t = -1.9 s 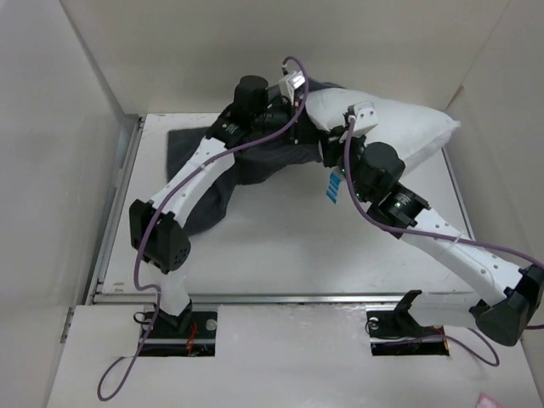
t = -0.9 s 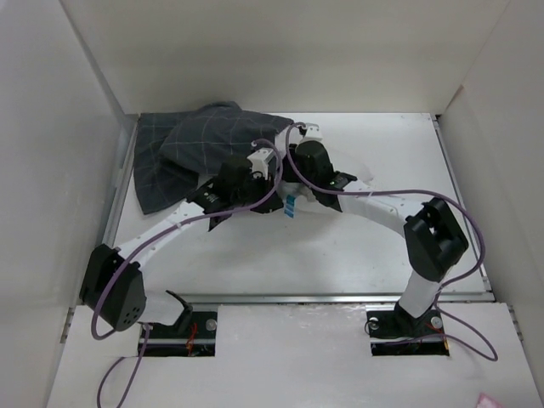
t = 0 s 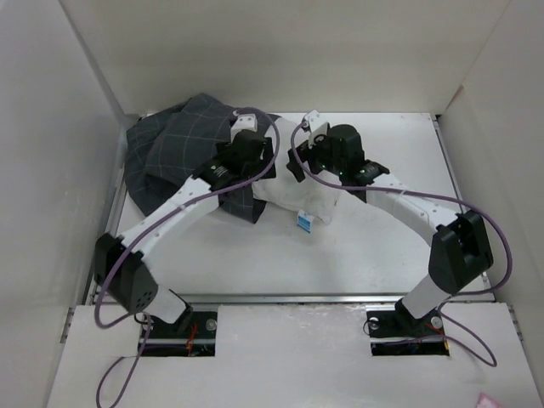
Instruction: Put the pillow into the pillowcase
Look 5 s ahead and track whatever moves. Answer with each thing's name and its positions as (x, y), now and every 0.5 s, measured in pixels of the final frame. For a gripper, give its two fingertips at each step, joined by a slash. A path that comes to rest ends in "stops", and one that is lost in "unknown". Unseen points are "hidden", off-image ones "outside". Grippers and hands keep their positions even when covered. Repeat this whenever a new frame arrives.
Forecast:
white pillow: (268, 166) (267, 166) (262, 166) (274, 173) (284, 177) (317, 181) (334, 184) (306, 187) (307, 192) (308, 201) (309, 201)
dark grey checked pillowcase: (194, 156) (193, 154) (189, 150) (209, 151) (229, 145) (253, 149) (260, 157) (234, 160) (235, 165) (236, 170) (236, 170)
robot's left gripper: (238, 168)/(267, 166) (225, 169)/(244, 166) (237, 150)/(239, 150) (304, 136)/(306, 137) (306, 169)/(308, 170) (311, 194)/(312, 195) (299, 179)/(301, 180) (315, 213)/(317, 214) (292, 193)/(319, 205) (266, 143)/(302, 153) (297, 124)/(323, 143)
robot's right gripper: (287, 165)/(308, 148) (280, 173)/(294, 152) (277, 164)/(277, 164) (297, 150)/(297, 150) (287, 162)/(287, 162) (312, 162)/(312, 162) (343, 142)/(343, 142) (311, 169)/(311, 169) (307, 161)/(332, 170) (336, 156)/(364, 160) (345, 154)/(371, 151)

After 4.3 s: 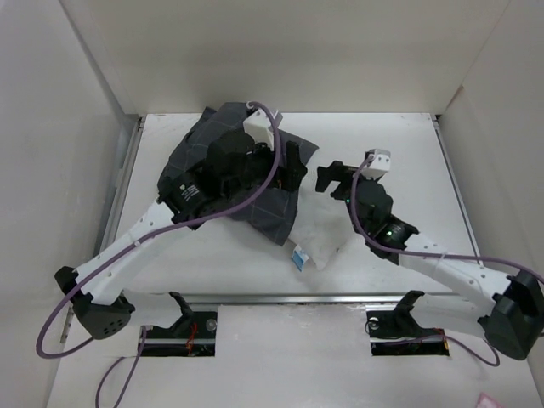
white pillow: (308, 201) (309, 201) (309, 201) (309, 201) (309, 202) (312, 201) (319, 190) (294, 200) (292, 205) (281, 207) (259, 210)
dark grey checked pillowcase: (236, 170) (236, 170) (236, 170) (236, 170) (236, 171) (236, 170) (252, 160) (239, 154) (234, 154) (242, 152) (263, 148)
robot's left gripper: (271, 157)/(306, 169) (294, 120)/(323, 136) (297, 131)/(319, 150) (302, 141)/(303, 142) (313, 136)/(315, 137) (312, 131)/(314, 133) (330, 117)/(332, 118) (347, 160)/(351, 162) (285, 155)/(321, 162) (252, 197)/(284, 193) (217, 187)/(246, 176)
robot's right gripper: (320, 166)/(349, 170) (338, 149)/(365, 147) (350, 156)/(375, 154) (345, 160)/(367, 158) (327, 170)/(339, 166) (325, 164)/(325, 164) (339, 137)/(339, 137) (312, 167)/(312, 167) (318, 165)/(342, 161) (302, 183)/(319, 178) (282, 227)/(298, 211)

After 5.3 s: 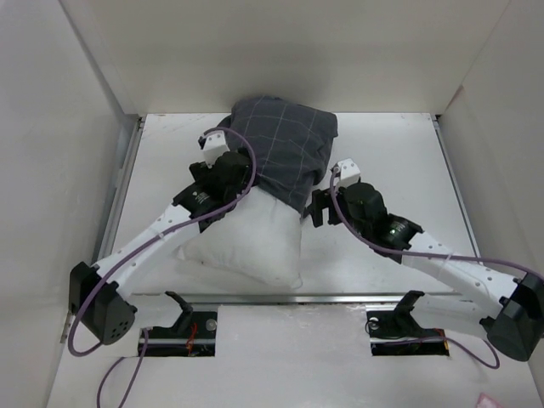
white pillow: (258, 214) (258, 214) (258, 214) (258, 214) (260, 206) (262, 178) (302, 175) (305, 193) (293, 202) (291, 205) (305, 209)
dark grey checked pillowcase: (276, 151) (272, 153) (271, 152) (271, 151) (274, 149) (295, 148) (367, 183) (376, 205) (352, 208) (339, 206) (359, 224)
robot's left gripper: (216, 181)/(248, 171) (247, 201)/(283, 207) (260, 224)/(295, 231) (260, 226)/(294, 231) (281, 224)/(283, 224) (277, 170)/(279, 169) (286, 151)/(288, 150) (271, 172)/(303, 166) (226, 189)/(258, 185) (227, 201)/(255, 199) (277, 210)/(278, 211)
robot's right gripper: (308, 206)/(333, 197) (301, 223)/(324, 215) (302, 203)/(327, 203) (305, 192)/(305, 192) (320, 199)/(320, 199) (298, 191)/(298, 191) (296, 205)/(296, 205) (297, 208)/(297, 208) (279, 206)/(279, 206) (250, 183)/(250, 183) (274, 209)/(274, 209)

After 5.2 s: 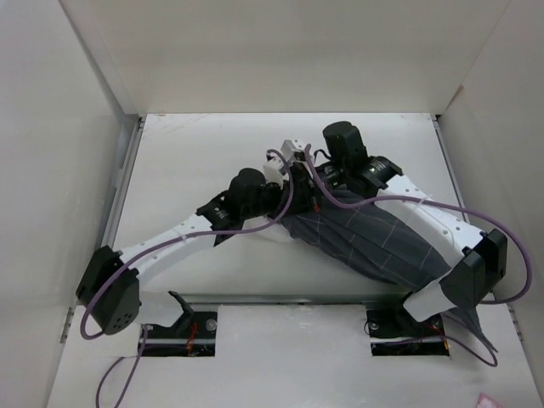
white pillow: (314, 211) (318, 212) (319, 212) (299, 209) (265, 202) (248, 201) (248, 201) (250, 199) (255, 184) (257, 167) (289, 159)
dark grey checked pillowcase: (374, 238) (373, 237) (371, 235) (349, 211) (314, 173) (302, 157) (303, 156) (303, 156) (316, 149) (321, 143) (353, 187)
robot's left gripper: (302, 208)/(304, 209) (291, 209)/(292, 210) (283, 210)/(285, 210) (275, 215)/(277, 215) (272, 214)/(274, 214) (252, 211)/(280, 214) (207, 248)/(225, 227) (217, 241)/(234, 220) (235, 214)/(237, 212) (242, 181)/(245, 180) (263, 127)/(265, 126)
robot's right gripper: (273, 216)/(273, 216) (281, 225)/(280, 197) (336, 172)/(368, 164) (325, 189)/(325, 189) (270, 155)/(270, 155) (273, 166)/(289, 153) (252, 185)/(268, 162) (253, 186)/(262, 176) (276, 159)/(276, 159) (257, 141)/(257, 141) (248, 136)/(248, 136)

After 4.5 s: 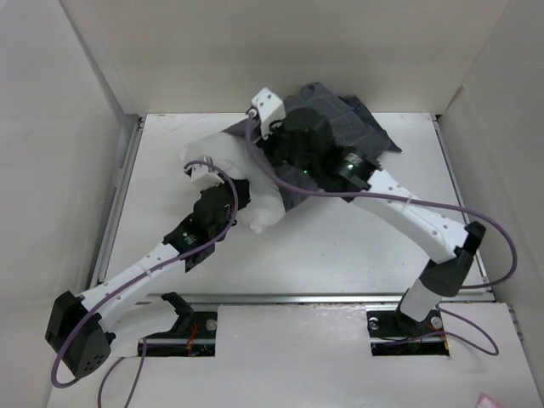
white pillow: (257, 167) (290, 159) (299, 168) (271, 202) (270, 145) (264, 136) (273, 146) (262, 143) (259, 154) (280, 165) (287, 139)
dark grey checked pillowcase: (321, 143) (354, 189) (367, 214) (350, 206) (347, 177) (340, 185) (350, 191) (334, 202) (333, 206) (350, 211) (353, 194)
robot's left gripper: (242, 181)/(245, 180) (263, 127)/(265, 126) (265, 159)/(288, 162) (162, 162)/(188, 147) (183, 209)/(205, 186) (179, 176)/(200, 153) (221, 166)/(235, 158) (234, 172)/(244, 168) (220, 164)/(230, 162) (252, 178)/(262, 181) (256, 147)/(257, 147)
robot's right gripper: (258, 141)/(258, 141) (248, 136)/(248, 136) (247, 158)/(247, 158) (286, 115)/(286, 115) (308, 68)/(308, 68) (299, 82)/(299, 82) (298, 88)/(298, 88) (301, 84)/(301, 84) (299, 89)/(299, 89) (298, 92)/(298, 92) (311, 77)/(311, 77)

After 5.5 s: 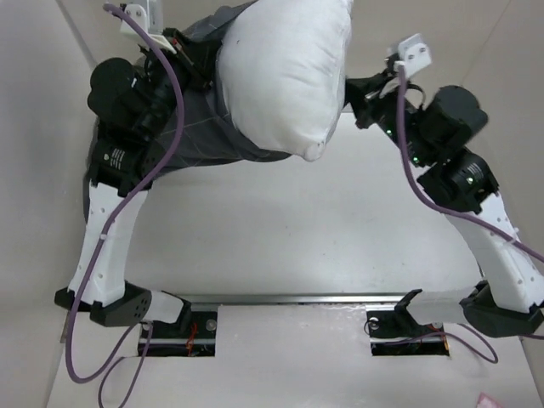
white pillow: (264, 81) (321, 98) (296, 98) (287, 95) (285, 85) (307, 85) (280, 118) (299, 133) (296, 142) (349, 127) (353, 140)
dark grey checked pillowcase: (183, 115) (340, 174) (283, 153) (274, 177) (297, 137) (293, 140) (271, 151) (297, 156) (297, 157) (353, 130) (353, 140)
robot's left gripper: (215, 37)/(217, 37) (256, 69)/(258, 70) (246, 54)/(249, 55) (242, 39)/(245, 39) (234, 19)/(237, 21) (245, 30)/(247, 32) (203, 6)/(205, 7) (200, 1)/(202, 3) (223, 23)/(224, 24) (277, 29)/(278, 30) (264, 140)/(271, 141)
robot's right gripper: (346, 76)/(346, 76) (374, 31)/(374, 31) (358, 74)/(358, 74) (342, 85)/(342, 85) (363, 18)/(363, 18) outside (365, 24)/(365, 24) (336, 46)/(336, 46) (349, 8)/(349, 8) outside (287, 49)/(288, 48)

